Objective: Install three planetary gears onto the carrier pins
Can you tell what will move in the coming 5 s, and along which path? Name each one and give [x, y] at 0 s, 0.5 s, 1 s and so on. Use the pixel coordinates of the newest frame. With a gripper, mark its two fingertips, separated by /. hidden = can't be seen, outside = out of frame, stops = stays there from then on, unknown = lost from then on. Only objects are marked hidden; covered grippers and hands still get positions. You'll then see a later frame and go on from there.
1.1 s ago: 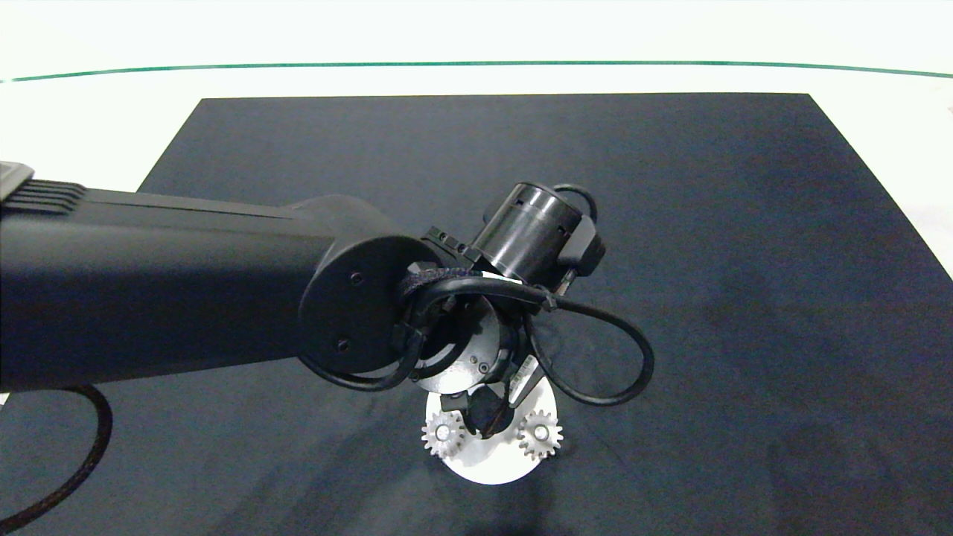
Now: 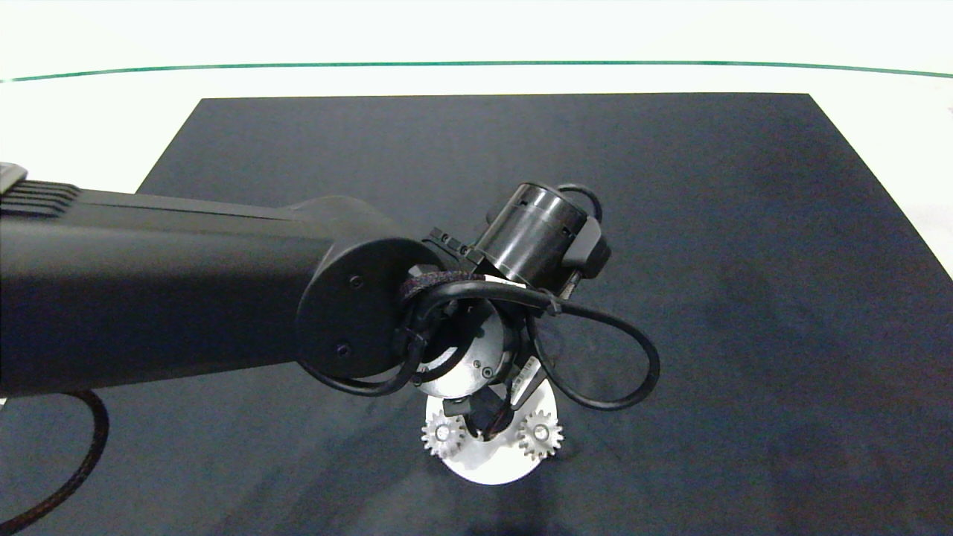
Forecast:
robot's left gripper: [491, 334]/[504, 346] [484, 344]/[496, 356] [487, 343]/[500, 356] [489, 341]/[506, 358] [464, 322]/[528, 386] [466, 308]/[531, 371] [454, 282]/[524, 347] [438, 278]/[505, 341] [426, 281]/[491, 345] stops

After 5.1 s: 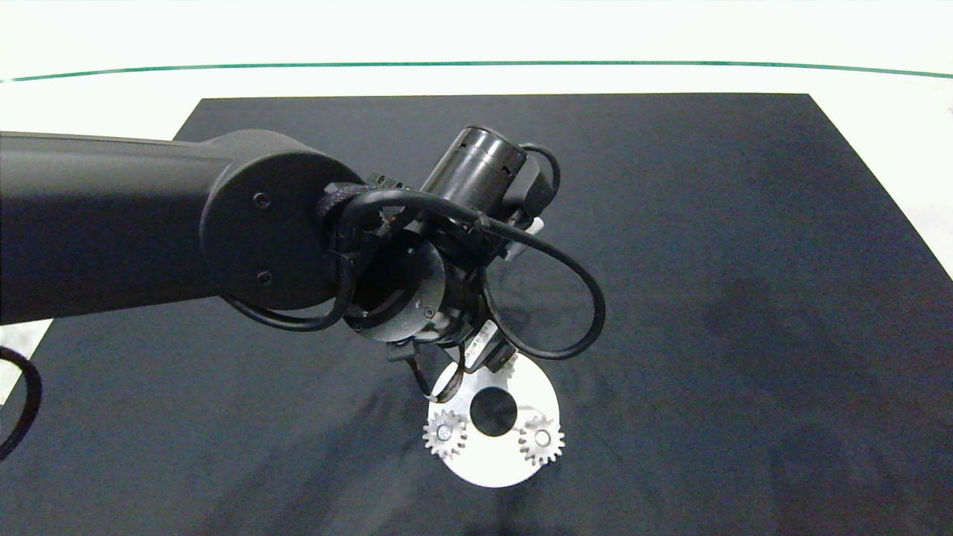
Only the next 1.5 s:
robot's left gripper: [429, 279]/[493, 342] [431, 276]/[495, 338] [377, 256]/[458, 321] [154, 275]/[263, 336]

